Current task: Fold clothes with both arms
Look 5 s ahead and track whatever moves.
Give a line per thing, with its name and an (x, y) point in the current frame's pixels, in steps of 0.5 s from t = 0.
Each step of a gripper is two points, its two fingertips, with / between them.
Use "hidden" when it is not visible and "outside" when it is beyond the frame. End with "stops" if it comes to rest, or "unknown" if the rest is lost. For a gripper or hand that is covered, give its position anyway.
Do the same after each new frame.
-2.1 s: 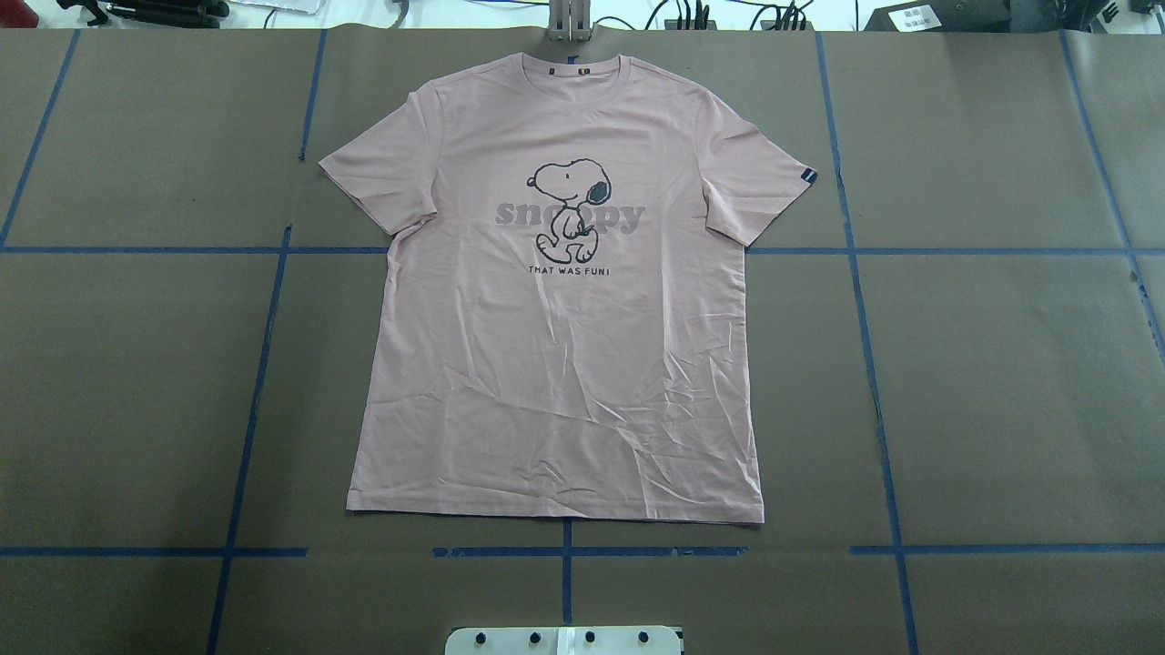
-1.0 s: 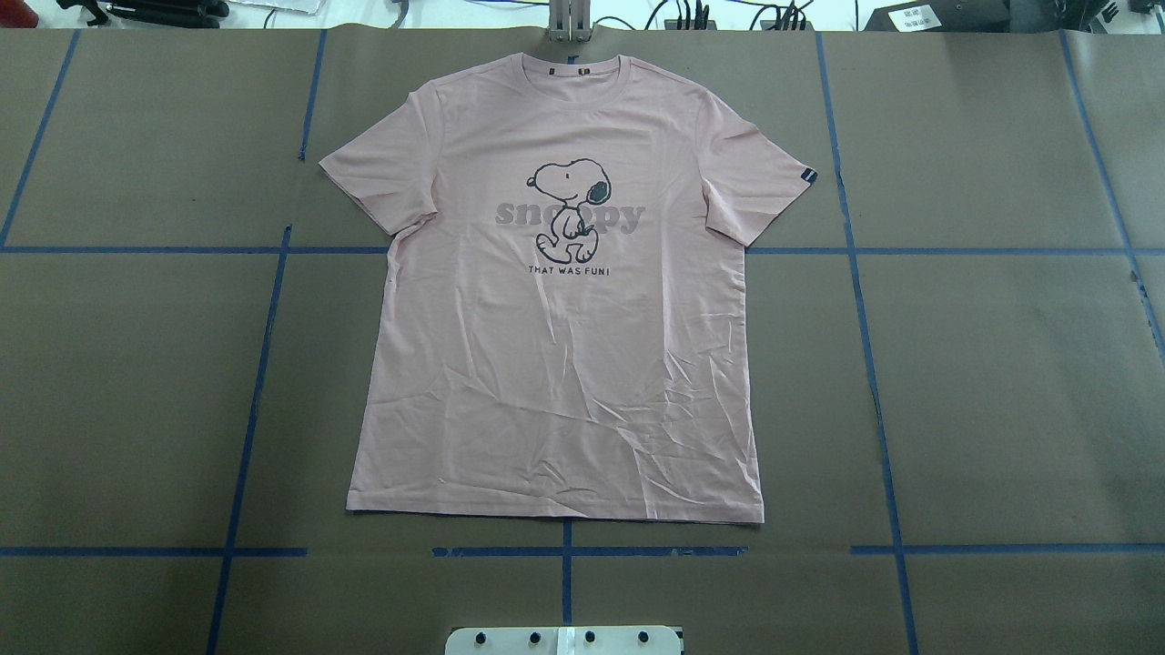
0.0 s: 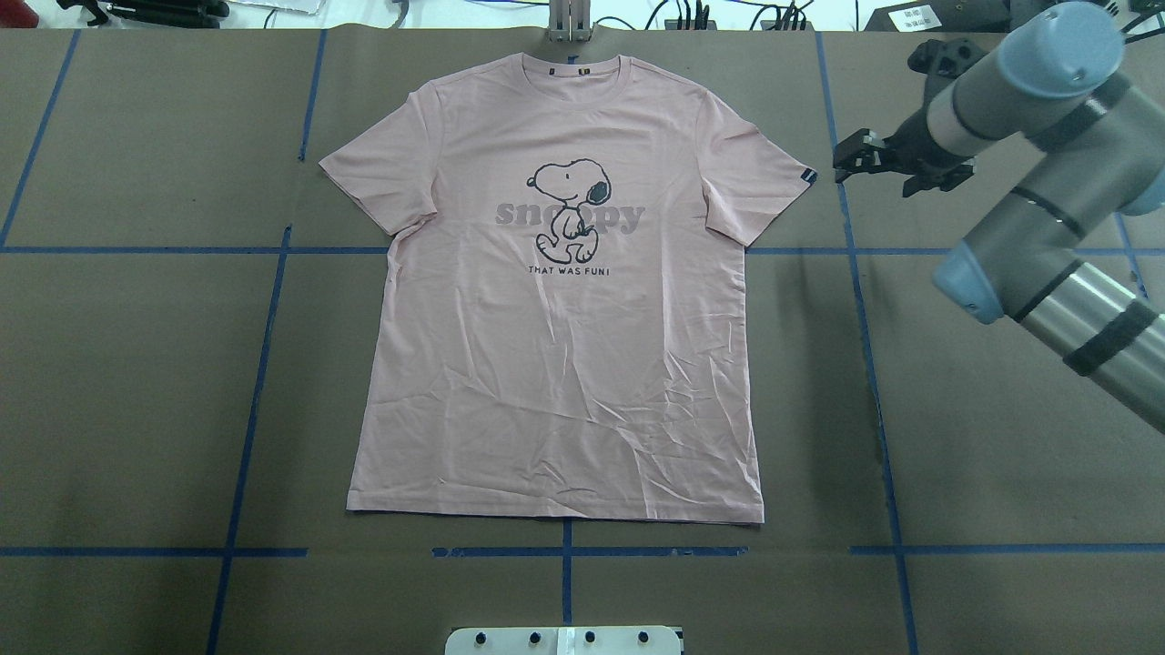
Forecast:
robot's left gripper: outside outside outside outside outside outside outside outside outside (72, 129)/(132, 137) (264, 132)/(319, 132)
robot's right gripper: (811, 168)/(867, 185) (793, 164)/(842, 180) (788, 167)/(831, 180) (785, 169)/(824, 179) (794, 173)/(817, 179) (790, 167)/(791, 168) (716, 165)/(718, 166) (675, 145)/(683, 148) (646, 132)/(700, 152) (676, 173)/(736, 195) (734, 210)/(795, 232)

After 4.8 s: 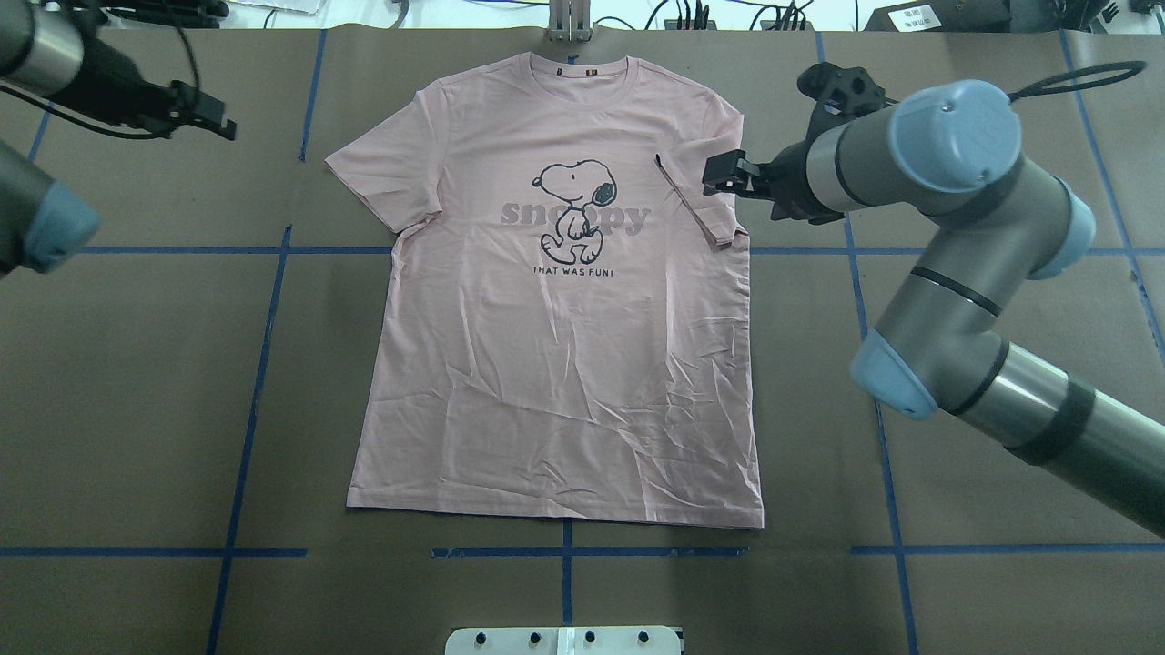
robot's left gripper: (208, 135)/(266, 136) (298, 142)/(348, 145) (320, 159)/(360, 164) (327, 165)/(350, 167) (368, 147)/(369, 147) (461, 148)/(462, 148) (493, 160)/(494, 160) (478, 182)/(510, 174) (406, 224)/(447, 213) (389, 233)/(431, 221) (388, 234)/(430, 223)
robot's right gripper: (722, 197)/(784, 220) (729, 226)/(791, 247) (723, 236)/(784, 256) (719, 236)/(781, 256) (731, 242)/(792, 261) (734, 246)/(795, 265) (733, 252)/(794, 271) (709, 290)/(770, 311) (679, 432)/(738, 462) (699, 475)/(755, 512) (713, 487)/(761, 529)

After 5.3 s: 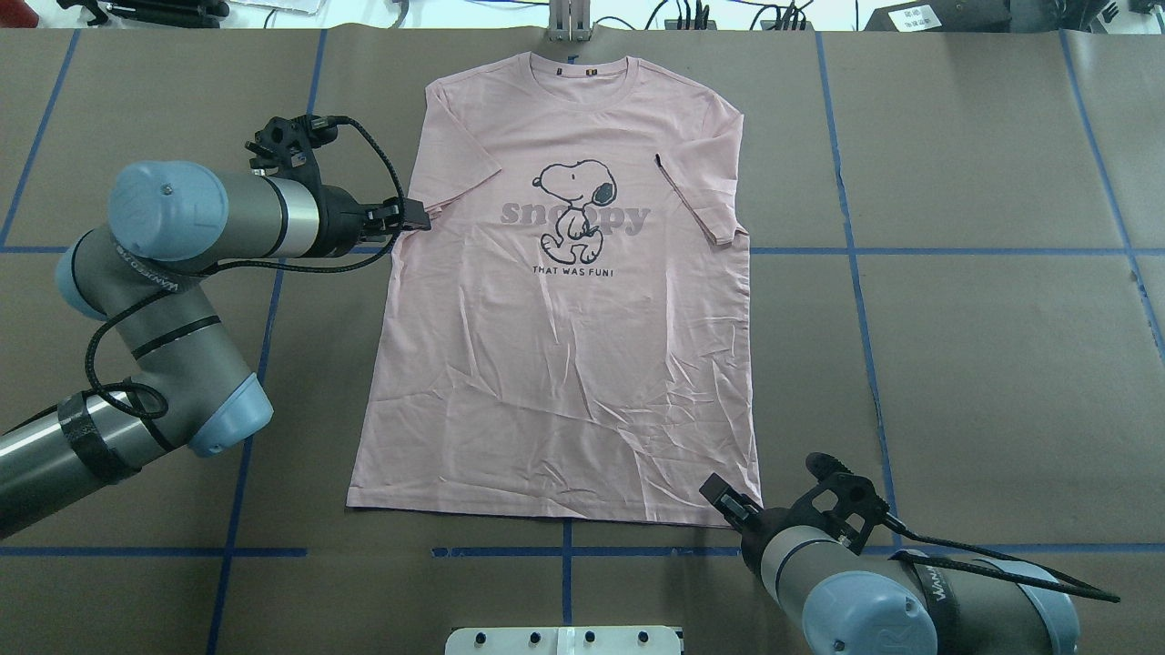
robot's left gripper: (388, 233)/(430, 222) (389, 232)/(431, 221) (390, 231)/(434, 217) (393, 263)/(436, 242) (360, 392)/(409, 367) (350, 458)/(401, 432) (349, 498)/(401, 472) (336, 522)/(387, 496) (330, 526)/(377, 503) (329, 526)/(368, 507) (339, 521)/(368, 506)
robot's right gripper: (721, 490)/(770, 532) (729, 495)/(768, 529) (746, 509)/(751, 513) (742, 511)/(743, 512) (739, 513)/(739, 514) (738, 514)/(739, 515) (738, 518)/(739, 519) stops

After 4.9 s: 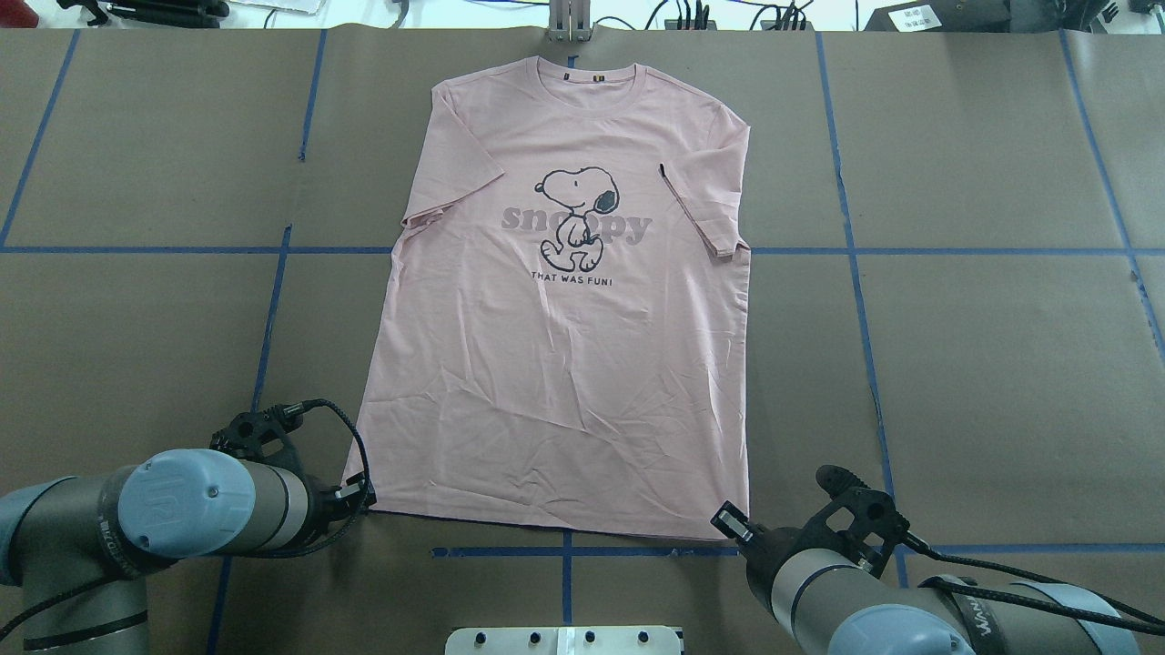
pink Snoopy T-shirt: (566, 304) (566, 304) (570, 319) (581, 359) (580, 339) (573, 283) (573, 252) stops
robot's left gripper: (334, 524)/(369, 507) (349, 511)/(357, 507) (359, 506)/(360, 505) (378, 607)/(379, 606) (371, 527)/(373, 526) (377, 301)/(378, 300) (346, 189)/(347, 188) (385, 161)/(386, 160) (406, 160)/(407, 159) (411, 166)/(412, 166) (413, 166)/(415, 165)
robot's right gripper: (737, 525)/(738, 526) (737, 526)/(738, 526) (742, 530)/(743, 530) (785, 560)/(786, 561) (793, 446)/(794, 447) (764, 254)/(765, 255) (797, 170)/(798, 171) (785, 156)/(785, 156) (752, 153)/(752, 153) (738, 147)/(739, 147) (741, 155)/(742, 156)

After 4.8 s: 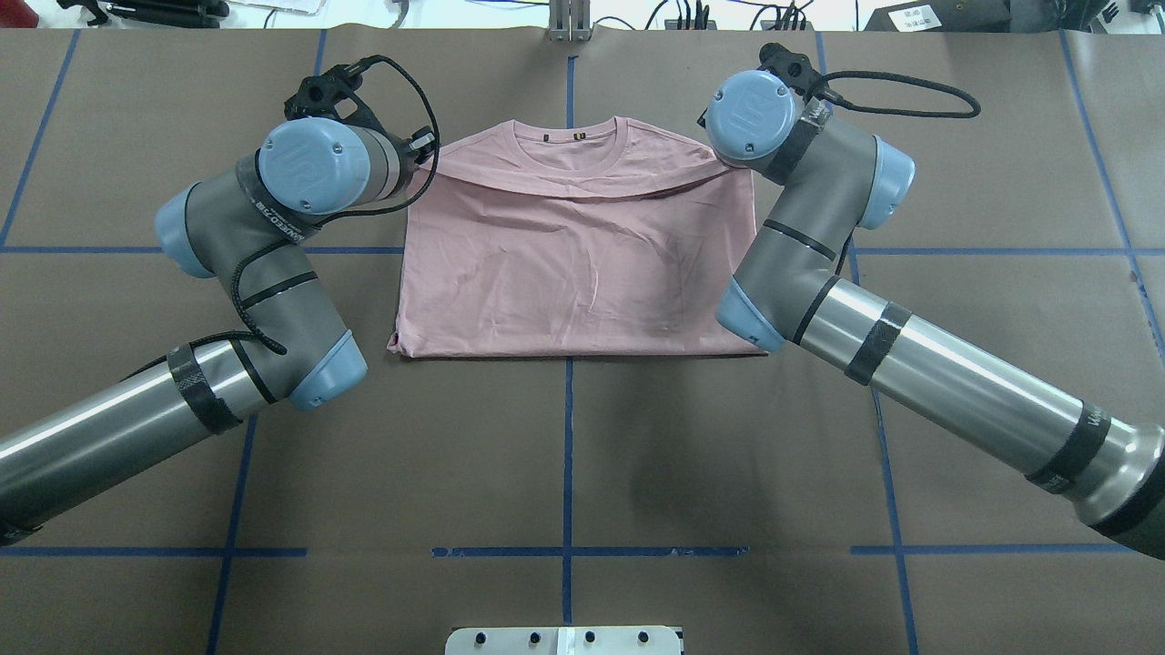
pink Snoopy T-shirt: (579, 246) (579, 246) (579, 246) (579, 246) (579, 246) (579, 246) (579, 246) (579, 246) (579, 246) (596, 266) (634, 336)
robot's left gripper: (413, 167)/(413, 166) (412, 161)/(416, 158) (408, 157)/(429, 141) (403, 154)/(424, 137) (407, 153)/(427, 136) (408, 151)/(428, 134) (406, 152)/(426, 135) (405, 151)/(425, 134) (405, 155)/(425, 138) (410, 154)/(430, 136) (427, 151)/(447, 133)
robot's right gripper: (739, 151)/(739, 151) (737, 153)/(744, 158) (714, 148)/(744, 173) (728, 255)/(760, 290) (741, 295)/(772, 334) (747, 311)/(778, 349) (748, 320)/(777, 355) (750, 323)/(774, 351) (748, 329)/(759, 342) (764, 344)/(765, 346) (787, 543)/(789, 544)

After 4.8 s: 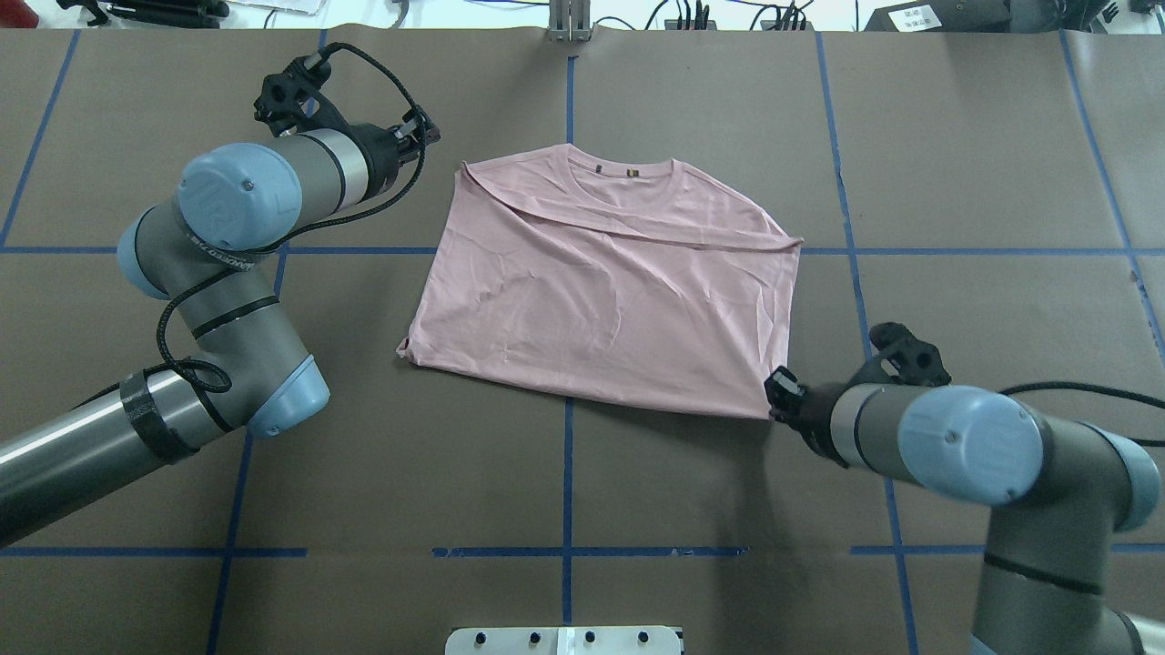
pink Snoopy T-shirt: (610, 284) (661, 391) (695, 464) (695, 464) (695, 464) (695, 464) (695, 464) (695, 464) (681, 454) (608, 391) (525, 314)
robot's left gripper: (416, 150)/(436, 133) (443, 166)/(464, 148) (434, 245)/(456, 223) (440, 392)/(470, 368) (446, 432)/(481, 408) (453, 430)/(488, 407) (458, 429)/(488, 409) (466, 426)/(480, 416) (461, 402)/(462, 402) (421, 282)/(422, 282) (412, 123)/(412, 123)
robot's right gripper: (775, 414)/(776, 416) outside (790, 549)/(828, 587) (771, 345)/(815, 408) (770, 332)/(813, 393) (769, 332)/(813, 394) (769, 333)/(813, 395) (768, 336)/(812, 397) (766, 340)/(810, 400) (764, 339)/(808, 399) (747, 335)/(790, 397)

